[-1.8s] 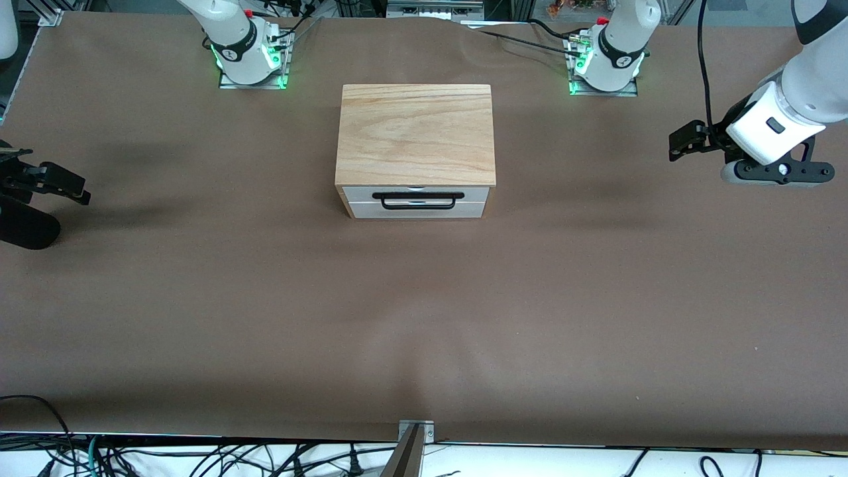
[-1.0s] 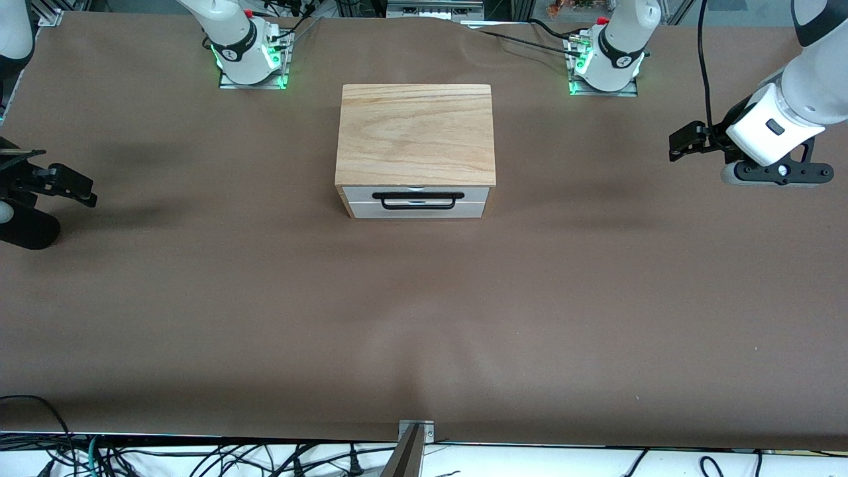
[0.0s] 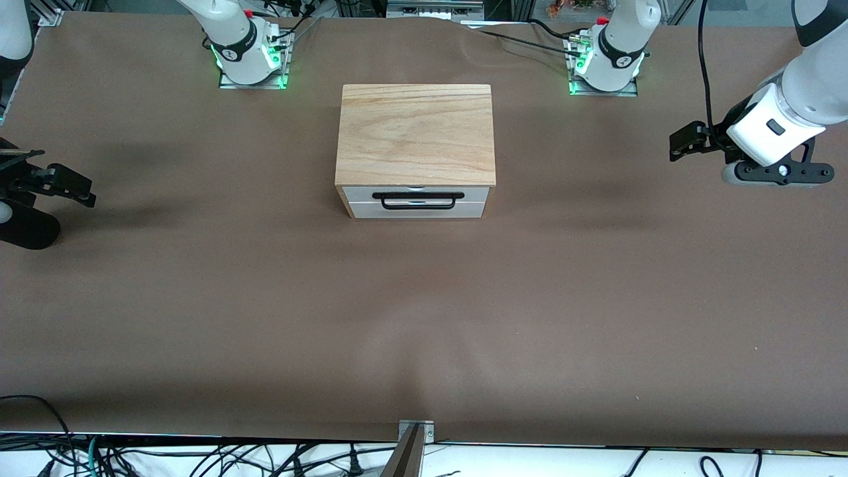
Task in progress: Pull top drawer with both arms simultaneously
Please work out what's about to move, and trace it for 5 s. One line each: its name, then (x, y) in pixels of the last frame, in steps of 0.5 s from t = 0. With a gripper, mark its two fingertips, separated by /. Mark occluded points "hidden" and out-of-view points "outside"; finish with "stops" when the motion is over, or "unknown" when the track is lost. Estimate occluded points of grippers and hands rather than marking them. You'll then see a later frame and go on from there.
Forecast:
robot's left gripper: (673, 155)/(724, 157) (673, 155)/(723, 157) (673, 155)/(723, 157) (669, 159)/(719, 161) (653, 179)/(699, 181) (631, 201)/(672, 202) (608, 220)/(645, 220) (552, 225)/(583, 225) (520, 228)/(538, 233) (501, 217)/(506, 230) (473, 210)/(473, 226)
robot's right gripper: (36, 202)/(90, 202) (35, 202)/(90, 202) (36, 202)/(91, 203) (39, 204)/(94, 204) (69, 212)/(121, 210) (136, 222)/(179, 217) (222, 237)/(247, 230) (279, 240)/(290, 230) (320, 231)/(325, 218) (356, 226)/(358, 209) (379, 222)/(380, 204)

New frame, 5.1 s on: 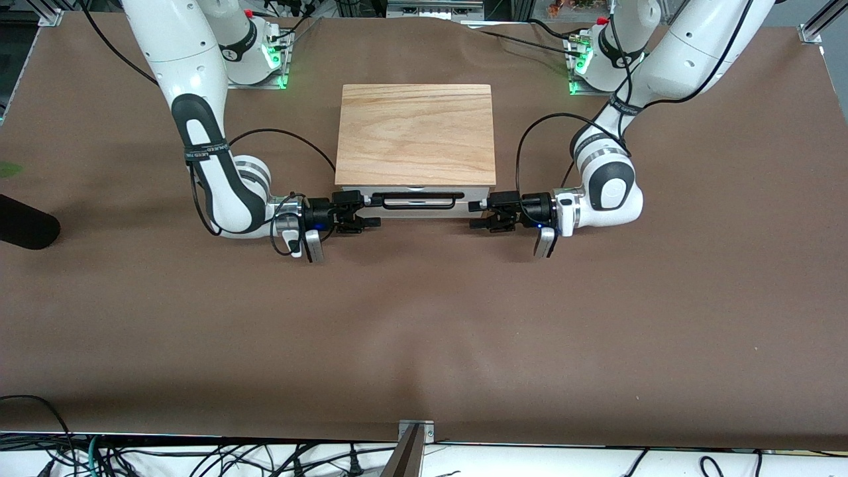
robot's left gripper: (469, 208)/(469, 223) (448, 199)/(448, 213) (442, 198)/(442, 207) (442, 202)/(442, 206) (442, 202)/(442, 205) (442, 202)/(442, 205) (442, 202)/(442, 205) (442, 202)/(442, 205) (442, 203)/(442, 206) (443, 207)/(442, 210) (443, 218)/(443, 220)
robot's right gripper: (382, 220)/(383, 201) (388, 216)/(388, 196) (396, 213)/(396, 197) (402, 210)/(402, 199) (401, 210)/(401, 199) (396, 208)/(395, 197) (396, 204)/(396, 198) (396, 202)/(396, 198) (396, 203)/(396, 199) (397, 208)/(396, 204) (397, 219)/(397, 215)

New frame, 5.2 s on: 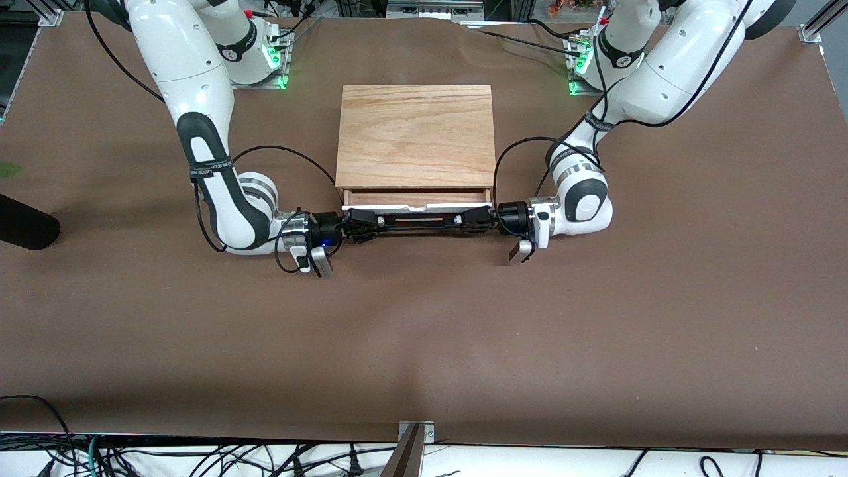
white-fronted wooden top drawer with black handle: (416, 174) (416, 182) (416, 188) (416, 190) stops
robot's left gripper: (444, 224)/(443, 226) (444, 231)/(443, 233) (444, 236)/(444, 238) (445, 244)/(444, 246) (445, 247)/(445, 248) (445, 247)/(445, 248) (445, 246)/(445, 249) (450, 244)/(448, 250) (528, 301)/(525, 299) (545, 284)/(548, 283) (579, 222)/(596, 229)
robot's right gripper: (397, 225)/(397, 221) (383, 264)/(383, 262) (387, 265)/(387, 262) (391, 262)/(391, 257) (395, 259)/(395, 253) (398, 255)/(398, 250) (399, 253)/(398, 248) (399, 253)/(398, 248) (394, 258)/(393, 246) (373, 277)/(376, 262) (335, 295)/(344, 281)

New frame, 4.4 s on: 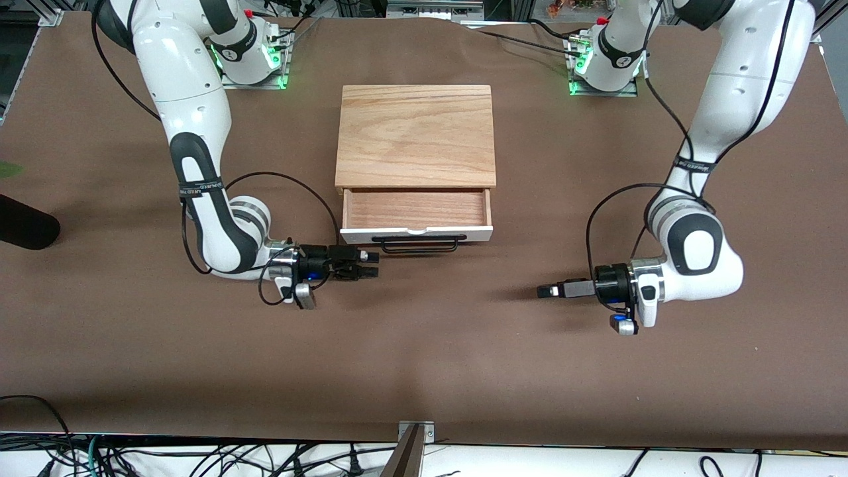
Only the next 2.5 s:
robot's left gripper: (538, 291)/(539, 289) (570, 241)/(583, 245) (620, 169)/(651, 183) (689, 137)/(738, 150) (703, 134)/(756, 143) (694, 141)/(748, 144)
robot's right gripper: (381, 270)/(382, 256) (345, 292)/(352, 277) (298, 302)/(316, 293) (210, 296)/(245, 290) (114, 261)/(163, 257) (15, 196)/(71, 197)

